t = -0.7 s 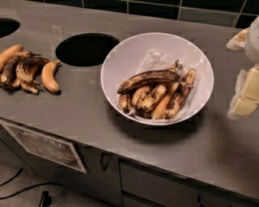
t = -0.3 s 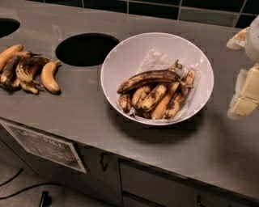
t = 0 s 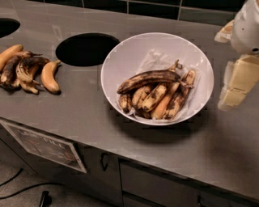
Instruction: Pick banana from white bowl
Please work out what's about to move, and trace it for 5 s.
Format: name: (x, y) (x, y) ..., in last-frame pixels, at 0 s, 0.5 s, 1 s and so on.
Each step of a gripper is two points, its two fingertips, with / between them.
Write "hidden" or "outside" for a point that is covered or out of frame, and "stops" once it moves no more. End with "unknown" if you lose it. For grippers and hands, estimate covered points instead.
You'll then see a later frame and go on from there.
robot gripper: (222, 108)/(216, 40) (204, 98)/(195, 32) (191, 96)/(183, 31) (182, 99)/(176, 34) (180, 98)/(175, 38) (173, 98)/(167, 42) (170, 98)/(163, 44) (166, 98)/(160, 44) (162, 98)/(155, 51) (159, 98)/(153, 58) (159, 98)/(154, 60)

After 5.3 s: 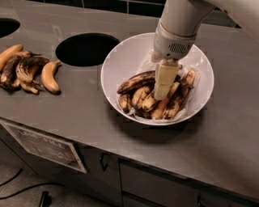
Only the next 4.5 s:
robot gripper: (159, 99)/(154, 60) (158, 93)/(152, 62) (155, 90)/(150, 60) (153, 88)/(147, 60) (152, 89)/(146, 62) (152, 90)/(147, 65) (152, 91)/(148, 68) (152, 89)/(149, 70) (151, 84)/(150, 72) (153, 82)/(151, 69)

